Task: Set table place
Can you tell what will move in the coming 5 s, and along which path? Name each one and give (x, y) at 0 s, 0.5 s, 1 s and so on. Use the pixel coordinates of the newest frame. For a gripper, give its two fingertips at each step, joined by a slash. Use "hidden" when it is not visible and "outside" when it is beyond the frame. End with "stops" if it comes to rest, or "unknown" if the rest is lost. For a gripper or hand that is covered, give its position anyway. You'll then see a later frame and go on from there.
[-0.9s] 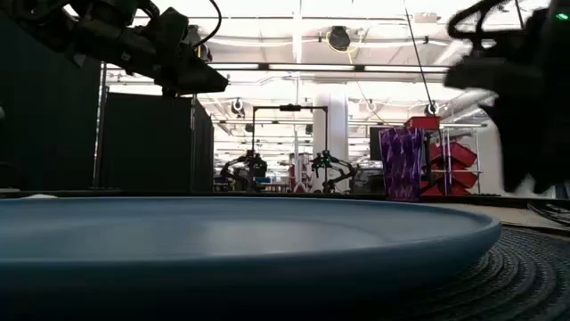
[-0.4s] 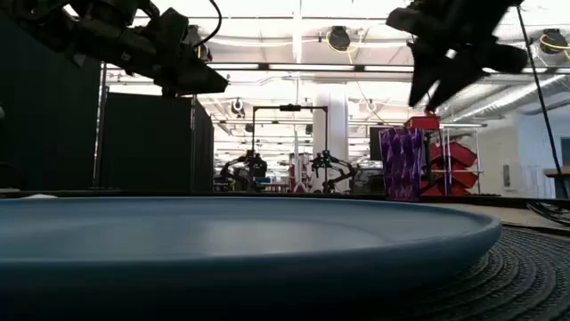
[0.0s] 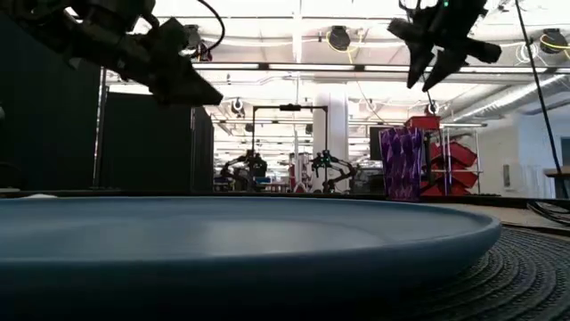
purple faceted cup: (402, 165) (402, 165) (402, 165) (388, 146) (374, 128) (373, 136) (377, 152) (375, 152) stops
left gripper: (222, 97)/(218, 103) (201, 73)/(198, 80) (192, 67)/(190, 74) (193, 66)/(190, 73) (193, 65)/(190, 73) (194, 65)/(191, 72) (193, 67)/(190, 73) (192, 68)/(189, 74) (191, 65)/(189, 71) (146, 33)/(143, 40) (148, 37)/(146, 47)
right gripper: (409, 87)/(423, 91) (409, 101)/(421, 107) (415, 132)/(427, 134) (400, 125)/(413, 126) (385, 117)/(398, 119) (383, 131)/(394, 132) (385, 146)/(396, 146) (380, 114)/(391, 117) (369, 42)/(378, 54) outside (437, 21)/(456, 2)

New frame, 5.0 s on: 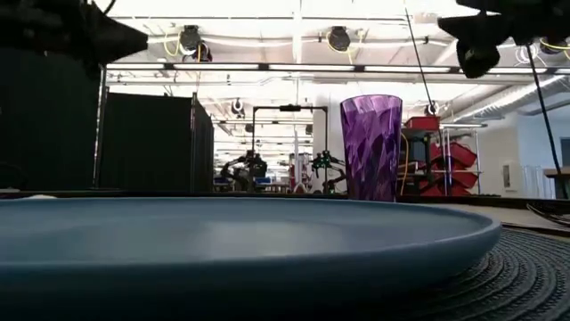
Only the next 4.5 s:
left gripper: (148, 37)/(146, 47) (150, 40)/(148, 49) (151, 43)/(151, 52) (151, 45)/(151, 54) (152, 55)/(151, 62) (147, 39)/(149, 48) (145, 36)/(148, 45) (150, 74)/(153, 82) stops
right gripper: (437, 21)/(456, 2) (437, 35)/(456, 16) (436, 48)/(457, 31) (452, 78)/(474, 62) (447, 98)/(461, 83) (449, 96)/(465, 81) stops

